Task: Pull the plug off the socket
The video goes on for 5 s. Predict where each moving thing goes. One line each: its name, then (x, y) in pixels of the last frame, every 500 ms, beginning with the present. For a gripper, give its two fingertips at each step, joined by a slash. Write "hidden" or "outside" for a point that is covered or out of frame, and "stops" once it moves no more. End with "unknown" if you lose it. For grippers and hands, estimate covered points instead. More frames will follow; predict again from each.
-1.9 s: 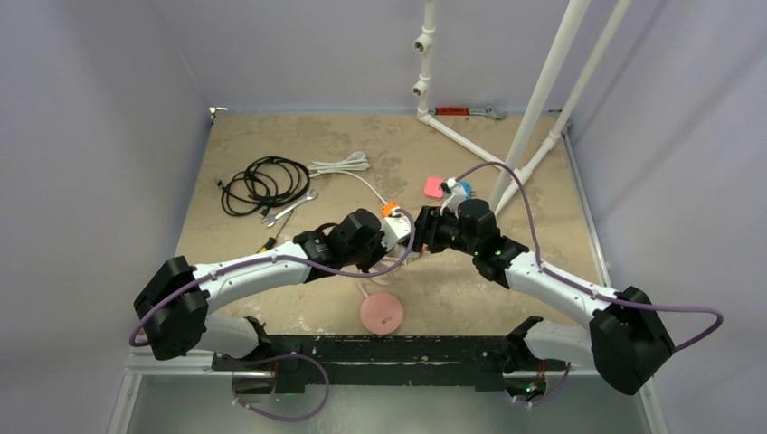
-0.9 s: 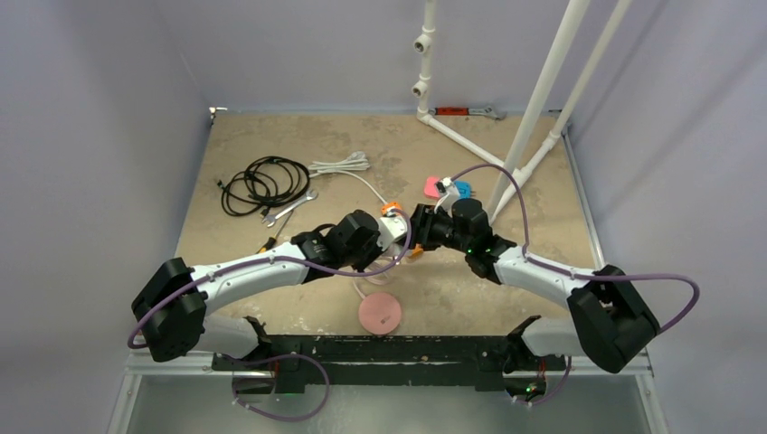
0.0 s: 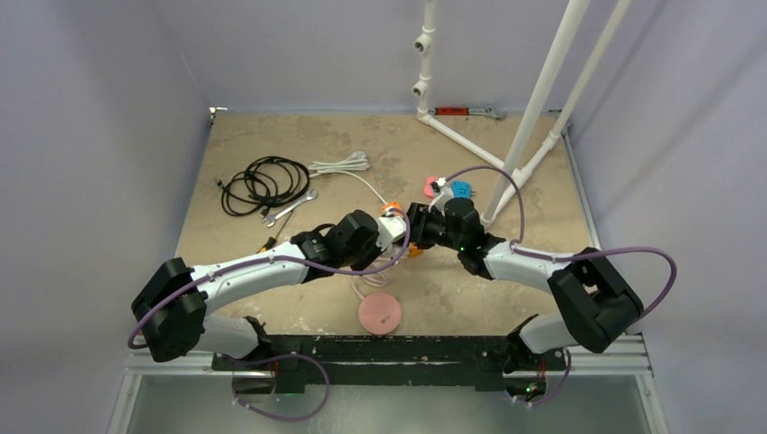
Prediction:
white cube socket: (399, 243) (402, 248) (405, 252) (410, 251) (412, 249) (413, 250) (415, 251) (416, 249) (415, 244) stops
small pink plug: (387, 248) hidden hidden hidden hidden hidden (401, 253) (403, 252) (403, 246) stops
robot's left gripper: (372, 254)/(374, 256) (374, 255)/(376, 257) (386, 254)/(393, 266) (388, 245)/(399, 267) (387, 241)/(399, 265) (387, 233)/(400, 264) (389, 244)/(396, 260) (398, 258)/(399, 261) (393, 253)/(395, 255) (395, 245)/(397, 247) (393, 244)/(394, 246)
robot's right gripper: (383, 236)/(397, 237) (385, 236)/(399, 236) (389, 242)/(404, 241) (393, 242)/(409, 239) (395, 240)/(411, 236) (403, 236)/(419, 232) (401, 238)/(416, 232) (403, 236)/(418, 230) (401, 232)/(417, 227) (405, 230)/(420, 224) (408, 232)/(423, 225)

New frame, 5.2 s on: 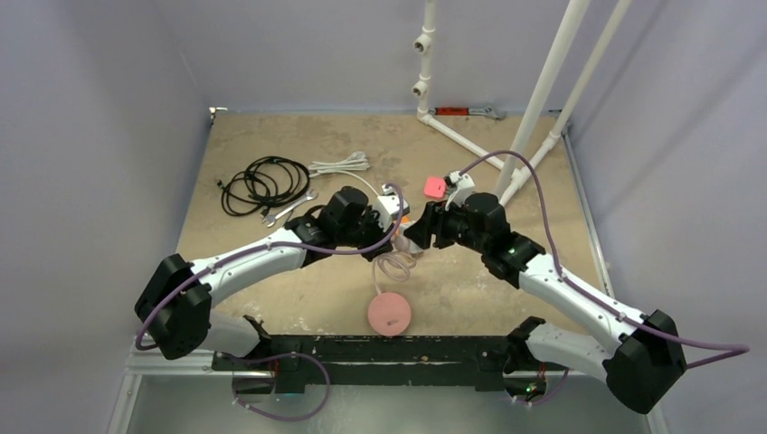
robot's left gripper: (391, 246)/(393, 248) (384, 251)/(385, 253) (386, 239)/(387, 241) (389, 240)/(390, 242) (385, 246)/(387, 248) (381, 250)/(382, 252) (377, 252)/(379, 254) (378, 252)/(380, 254) (379, 247)/(387, 260) (387, 247)/(395, 263) (387, 243)/(396, 263)
robot's right gripper: (406, 231)/(422, 226) (397, 227)/(415, 225) (400, 227)/(417, 221) (405, 231)/(421, 225) (399, 231)/(415, 227) (392, 228)/(406, 224) (386, 232)/(402, 229) (384, 234)/(397, 232) (386, 239)/(400, 237) (392, 242)/(407, 239) (393, 242)/(409, 238)

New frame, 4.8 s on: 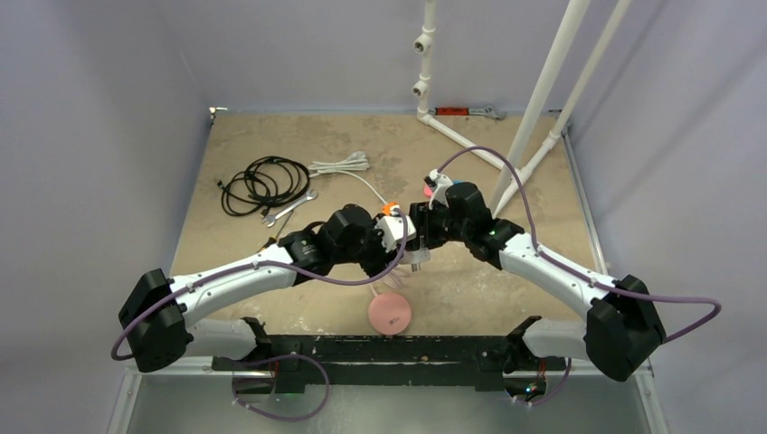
robot's left gripper: (388, 244)/(397, 263) (387, 241)/(396, 265) (391, 249)/(396, 264) (393, 258)/(394, 261) (386, 251)/(388, 254) (391, 246)/(392, 248) (392, 251)/(393, 254) (388, 250)/(389, 253) (381, 244)/(383, 246) (376, 243)/(378, 245) (382, 245)/(383, 248)

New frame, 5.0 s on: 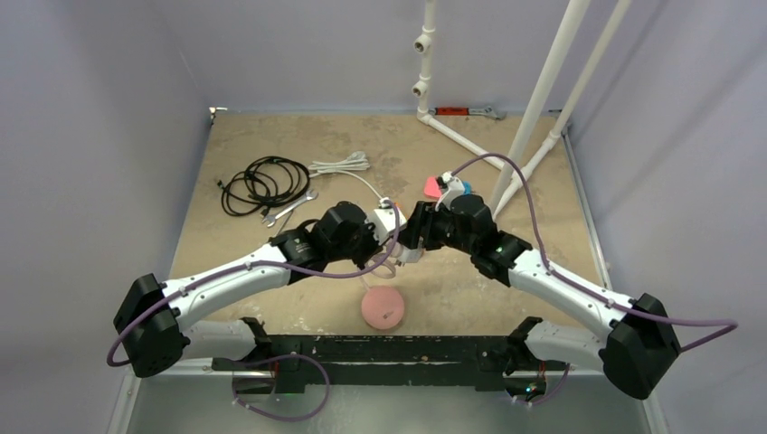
white cube socket: (409, 252) (410, 251) (417, 244) (389, 216) (386, 221) (372, 236) (371, 248) (372, 250) (373, 253) (374, 254) hidden
small pink plug: (394, 249) (397, 251) (404, 241) (386, 220) (383, 225) (371, 240) (372, 251) hidden hidden hidden hidden
round pink corded hub: (382, 307) (382, 310) (385, 306) (376, 294) (381, 302) (385, 309) (399, 313) (402, 313) (405, 313) (409, 314) (418, 317)
robot's left gripper: (382, 247)/(383, 249) (380, 248)/(382, 250) (389, 237)/(391, 239) (372, 227)/(374, 229) (373, 234)/(375, 235) (359, 247)/(361, 248) (360, 261)/(376, 263) (344, 218)/(376, 224) (303, 190)/(339, 196) (307, 193)/(342, 200) (310, 193)/(345, 201)
robot's right gripper: (394, 232)/(411, 231) (394, 233)/(408, 231) (402, 227)/(417, 221) (410, 215)/(438, 215) (400, 229)/(414, 233) (388, 235)/(403, 241) (390, 239)/(410, 245) (400, 236)/(423, 244) (360, 249)/(390, 255) (355, 260)/(385, 265) (377, 261)/(378, 261)

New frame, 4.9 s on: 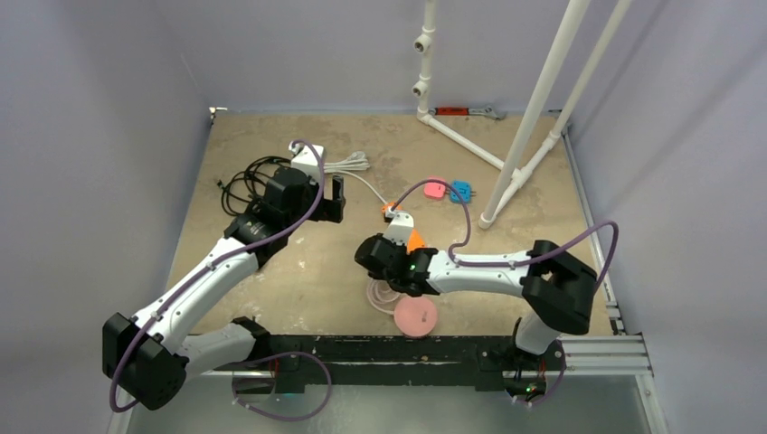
white cube socket: hidden (390, 237) (395, 206) (390, 209) (383, 216) (378, 210) (366, 205) (362, 207) (363, 212) (365, 213) (370, 213)
small pink plug: hidden (398, 237) (404, 210) (402, 217) (396, 224) (390, 219) (378, 213) (373, 213) (375, 218) (376, 219) (381, 220)
round pink corded hub: (415, 317) (434, 314) (424, 285) (421, 284) (420, 282) (423, 279) (424, 275) (421, 273) (424, 275) stops
robot's left gripper: (309, 193)/(344, 200) (334, 196)/(365, 210) (370, 206)/(385, 230) (378, 216)/(390, 236) (383, 219)/(390, 237) (384, 221)/(390, 234) (357, 212)/(372, 222) (348, 215)/(365, 223) (353, 220)/(369, 228) (354, 220)/(369, 229) (360, 222)/(374, 231)
robot's right gripper: (373, 260)/(376, 261) (392, 250)/(393, 250) (397, 226)/(398, 225) (398, 232)/(399, 232) (392, 239)/(392, 238) (392, 237)/(393, 236) (377, 226)/(403, 207) (380, 218)/(407, 199) (380, 224)/(400, 208) (372, 239)/(386, 226) (370, 236)/(376, 231)

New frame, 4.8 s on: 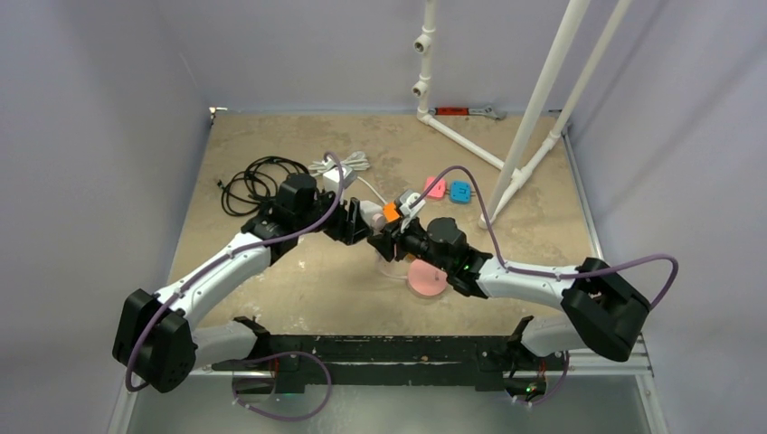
robot's left gripper: (359, 222)/(373, 231) (362, 219)/(376, 228) (368, 216)/(382, 226) (361, 218)/(375, 227) (362, 213)/(376, 224) (369, 214)/(383, 225) (372, 213)/(385, 225) (368, 213)/(381, 226) (359, 210)/(374, 221) stops
robot's right gripper: (367, 238)/(377, 228) (378, 231)/(379, 231) (385, 229)/(386, 229) (376, 229)/(376, 228) (378, 226)/(379, 225) (388, 229)/(388, 228) (392, 229)/(393, 228) (386, 228)/(387, 227) (378, 222)/(379, 222) stops

